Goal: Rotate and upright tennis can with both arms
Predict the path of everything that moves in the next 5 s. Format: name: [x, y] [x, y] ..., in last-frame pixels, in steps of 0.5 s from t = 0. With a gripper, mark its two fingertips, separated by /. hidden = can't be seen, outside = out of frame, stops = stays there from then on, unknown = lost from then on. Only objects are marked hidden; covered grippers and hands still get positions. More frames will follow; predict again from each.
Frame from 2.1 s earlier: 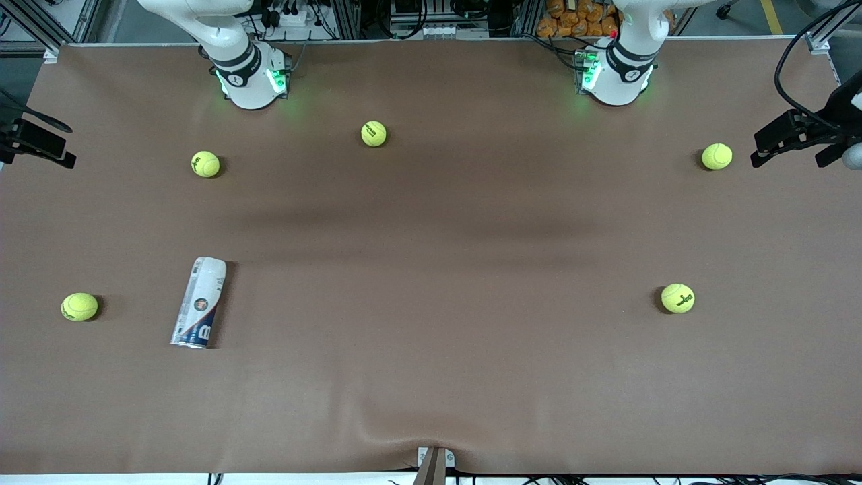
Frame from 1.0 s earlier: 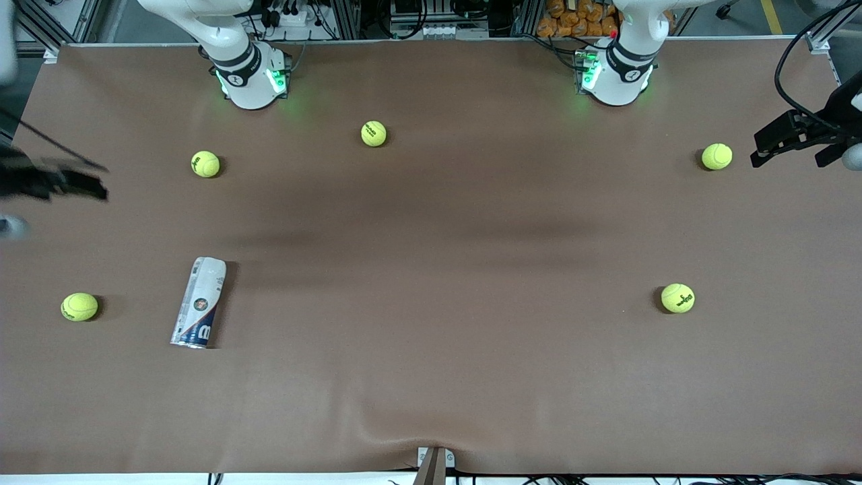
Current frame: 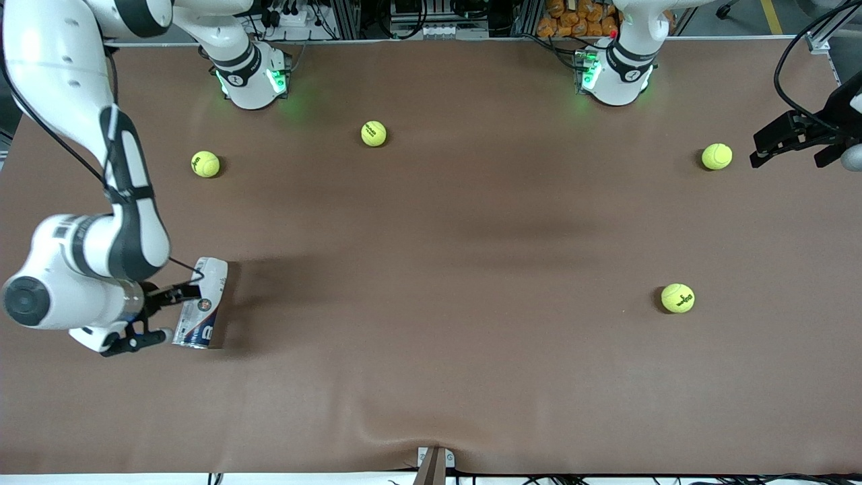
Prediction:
white and blue tennis ball can: [201, 303] [202, 302] [204, 298] [237, 304] [298, 299] [384, 282] [422, 274] [427, 275] [427, 283] stops
robot's left gripper: [755, 163]/[815, 162] [755, 163]/[815, 162] [755, 163]/[815, 162] [755, 163]/[815, 162] [755, 163]/[815, 162] [752, 166]/[812, 165] [742, 174]/[800, 174] [711, 185]/[767, 188] [696, 200]/[746, 203] [641, 228]/[676, 233] [593, 271]/[616, 275]
robot's right gripper: [159, 305]/[197, 295] [181, 311]/[215, 303] [191, 295]/[220, 290] [206, 303]/[234, 291] [282, 308]/[305, 286] [380, 293]/[394, 264] [421, 291]/[426, 262] [418, 291]/[422, 261] [420, 293]/[424, 262] [425, 291]/[431, 258] [373, 282]/[398, 250]

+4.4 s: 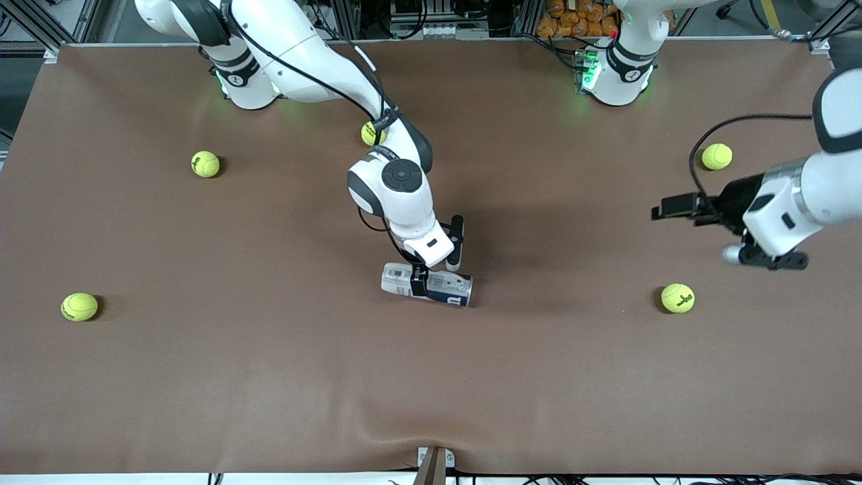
white and blue tennis ball can: [427, 286] [426, 287] [426, 289] [426, 290] [426, 290] [426, 290] [426, 290] [425, 290] [422, 292] [417, 291] [414, 271]
robot's left gripper: [654, 215]/[694, 220] [604, 261]/[631, 264] [556, 293]/[573, 294] [499, 291]/[515, 294] [479, 296]/[494, 300] [460, 300]/[476, 304] [453, 299]/[467, 303] [448, 297]/[457, 300] [447, 300]/[449, 301] [434, 297]/[436, 297] [415, 274]/[417, 274]
robot's right gripper: [423, 294]/[427, 262] [400, 280]/[418, 246] [267, 293]/[305, 271] [144, 274]/[186, 259] [89, 214]/[133, 206] [62, 189]/[111, 182] [51, 159]/[101, 155] [43, 151]/[93, 147] [35, 139]/[90, 140] [23, 141]/[80, 143] [17, 154]/[73, 161]

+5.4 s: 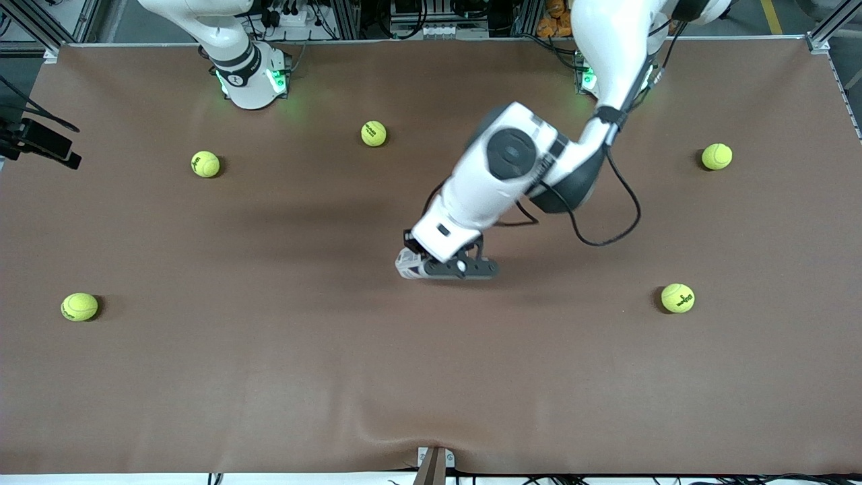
white and blue tennis ball can: [424, 257] [435, 241] [446, 225] [441, 226] [439, 226] [440, 226] [442, 224] stops
robot's left gripper: [421, 257]/[423, 257] [427, 232]/[430, 231] [426, 222]/[429, 222] [421, 222]/[423, 222] [421, 225]/[423, 224] [420, 225]/[423, 224] [420, 226]/[424, 225] [405, 226]/[436, 221] [399, 223]/[438, 217] [400, 217]/[441, 210] [426, 222]/[472, 213]

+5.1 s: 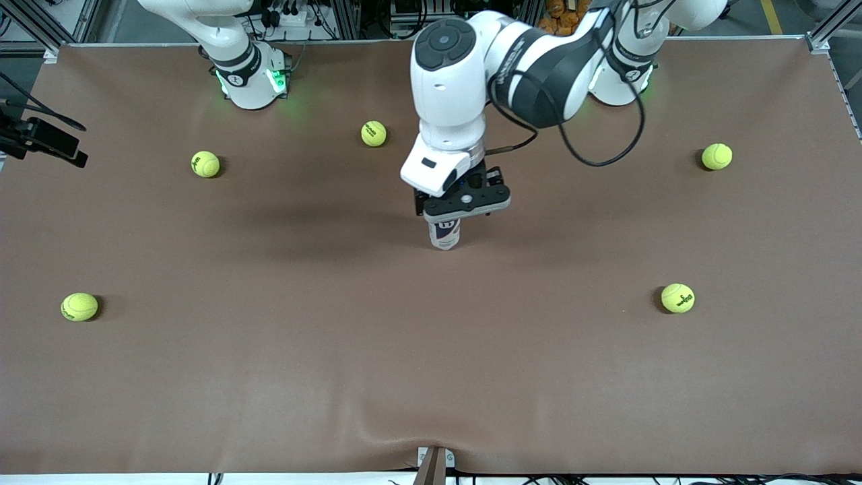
robot's left gripper: [436, 220]/[483, 211] [492, 211]/[544, 201] [556, 213]/[612, 205] [624, 227]/[685, 222] [660, 236]/[718, 232] [707, 213]/[766, 210] [725, 199]/[784, 196] [727, 174]/[786, 171] [724, 168]/[782, 165] [729, 169]/[787, 166] [746, 170]/[805, 167]

